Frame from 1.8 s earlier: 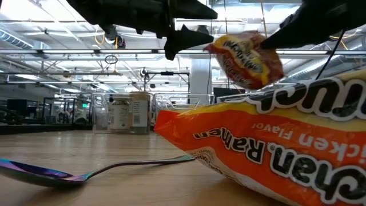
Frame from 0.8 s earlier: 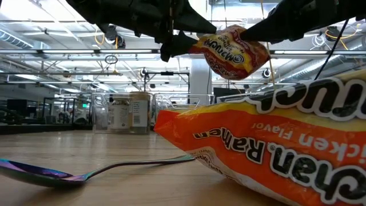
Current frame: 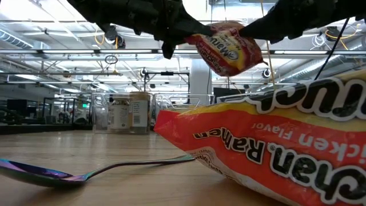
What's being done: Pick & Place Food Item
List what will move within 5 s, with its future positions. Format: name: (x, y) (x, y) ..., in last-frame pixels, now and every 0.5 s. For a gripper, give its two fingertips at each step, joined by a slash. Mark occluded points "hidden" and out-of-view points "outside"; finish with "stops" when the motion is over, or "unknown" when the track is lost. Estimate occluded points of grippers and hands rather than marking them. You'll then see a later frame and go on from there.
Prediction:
red ramen packet: (226, 49) (199, 30) (194, 57) (188, 83) (185, 100) (186, 104) (186, 104) hidden hidden hidden (186, 104)
robot's left gripper: (211, 35)/(212, 34) (190, 15)/(190, 15) (183, 62)/(183, 62) (183, 88)/(184, 88) (176, 100)/(182, 96) (172, 86)/(184, 79) (192, 50)/(194, 34) (194, 70)/(183, 38) (200, 116)/(191, 83) (222, 114)/(212, 76) (236, 98)/(225, 59)
robot's right gripper: (240, 38)/(240, 38) (252, 14)/(246, 27) (258, 14)/(251, 25) (258, 15)/(251, 26) (258, 15)/(251, 25) (258, 15)/(251, 25) (258, 15)/(251, 25) (258, 14)/(251, 25) (258, 12)/(251, 24) (258, 11)/(251, 24) (265, 0)/(255, 16)

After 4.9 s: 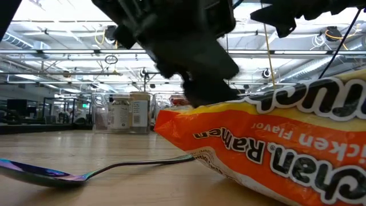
robot's left gripper: (246, 108)/(238, 74) outside (159, 36)/(157, 17) (162, 42)/(163, 26) (163, 42)/(163, 27) (163, 42)/(163, 27) (163, 41)/(164, 25) (165, 38)/(167, 25) stops
robot's right gripper: (260, 6)/(252, 21) (273, 7)/(260, 26) (283, 119)/(284, 120) (302, 157)/(303, 155) (307, 156)/(307, 156) (264, 69)/(264, 70) (261, 59)/(262, 59) (266, 76)/(267, 76) (258, 89)/(260, 90) (254, 84)/(261, 88) (240, 44)/(239, 53)

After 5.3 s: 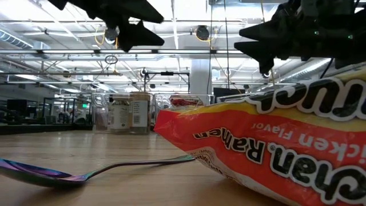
iridescent spoon: (86, 172) (86, 172) (88, 166) (101, 137) (121, 104) (173, 60) (193, 56) (196, 54) (199, 53) (202, 47) (236, 41)
robot's left gripper: (164, 42)/(164, 21) (115, 122)/(58, 110) (72, 162)/outside (81, 177)/outside (87, 105)/(82, 105) (164, 10)/(164, 10) (181, 35)/(181, 34) (188, 28)/(188, 28) (188, 28)/(188, 27) (190, 20)/(192, 15) (187, 29)/(190, 17)
robot's right gripper: (236, 41)/(233, 51) (238, 42)/(234, 53) (238, 42)/(234, 53) (238, 43)/(234, 54) (238, 43)/(234, 54) (239, 39)/(234, 51) (219, 44)/(218, 53) (193, 70)/(199, 67) (196, 64)/(197, 64) (196, 61)/(196, 61) (228, 46)/(228, 46)

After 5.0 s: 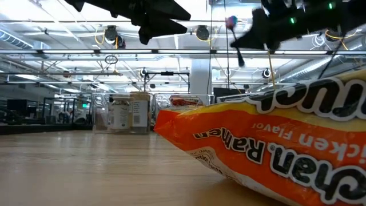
iridescent spoon: (236, 41) (250, 72) (259, 90) hidden hidden hidden hidden hidden hidden hidden hidden
teal plastic spoon: hidden hidden hidden hidden hidden hidden hidden hidden hidden (269, 98) (250, 34)
robot's right gripper: (228, 46)/(228, 46) (253, 88)/(253, 88) (252, 92)/(255, 94) (247, 71)/(253, 76) (238, 49)/(239, 58) (276, 93)/(270, 104) (286, 131)/(284, 136) (282, 140)/(281, 144) (281, 141)/(281, 141) (266, 103)/(266, 103) (246, 29)/(246, 29)

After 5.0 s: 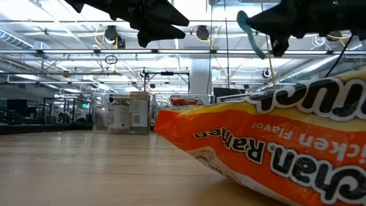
teal plastic spoon: (250, 34) (236, 44) (245, 65) (255, 85) (260, 98) hidden hidden hidden hidden hidden hidden
robot's right gripper: (246, 29)/(246, 29) (249, 30)/(249, 30) (267, 65)/(267, 65) (273, 90)/(273, 90) (273, 91)/(274, 91) (260, 85)/(267, 87) (261, 34)/(255, 47) (265, 73)/(257, 80) (271, 133)/(263, 130) (277, 146)/(269, 144) (276, 146)/(274, 146)

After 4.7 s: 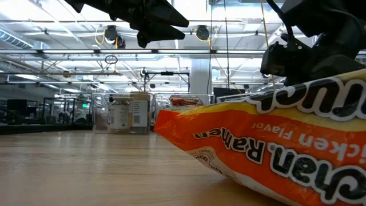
silver spoon: hidden hidden hidden (248, 50) (259, 84) hidden hidden hidden hidden hidden hidden
orange chicken ramen packet: (283, 137) (283, 137) (283, 137) (283, 137) (283, 137) (283, 137) (283, 137) (281, 138) (277, 139) stops
robot's left gripper: (185, 37)/(188, 25) (185, 37)/(188, 25) (185, 37)/(188, 25) (185, 36)/(188, 25) (185, 36)/(188, 24) (185, 36)/(189, 24) (201, 65)/(203, 46) (244, 91)/(240, 53) (242, 132)/(248, 112) (225, 133)/(232, 123) (222, 150)/(228, 138)
robot's right gripper: (279, 146)/(272, 145) (275, 145)/(274, 145) (238, 53)/(238, 53) (247, 26)/(247, 26) (264, 73)/(264, 73) (263, 79)/(269, 81) (246, 57)/(252, 63) (234, 30)/(238, 38) stops

